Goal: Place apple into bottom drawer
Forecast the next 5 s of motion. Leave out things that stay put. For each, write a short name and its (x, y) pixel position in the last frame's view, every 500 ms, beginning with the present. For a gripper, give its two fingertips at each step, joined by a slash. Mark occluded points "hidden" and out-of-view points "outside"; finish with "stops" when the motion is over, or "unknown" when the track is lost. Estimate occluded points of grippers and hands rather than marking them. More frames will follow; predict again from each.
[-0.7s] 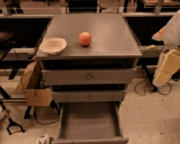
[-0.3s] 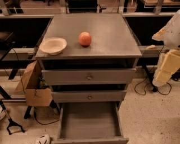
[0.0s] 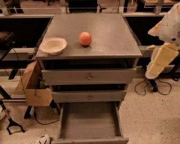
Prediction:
red apple: (85, 39) (85, 39) (85, 39) (85, 39) (85, 39) (85, 39) (85, 39) (85, 39) (85, 39) (89, 38) (96, 35)
robot gripper: (150, 76)/(149, 33) (125, 56)/(133, 23) (99, 39)/(111, 18) (79, 30)/(92, 19) (74, 32)/(86, 22) (72, 35)/(83, 25) (72, 38)/(81, 28) (73, 40)/(81, 31) (76, 42)/(82, 34) (83, 42)/(85, 34) (90, 40)/(92, 32)

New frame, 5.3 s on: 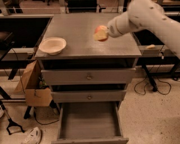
red apple: (102, 33) (100, 44) (97, 64) (93, 78) (87, 83) (81, 87) (82, 98) (86, 111) (89, 125) (89, 129) (89, 131)
robot gripper: (95, 38)/(97, 30) (93, 50)/(95, 40) (90, 71)/(93, 59) (88, 86)/(90, 74) (83, 90)/(84, 79) (78, 94)/(79, 84) (78, 104)/(79, 94) (81, 117)/(83, 108) (85, 129)/(86, 122) (84, 132)/(85, 125) (84, 133)/(85, 127)

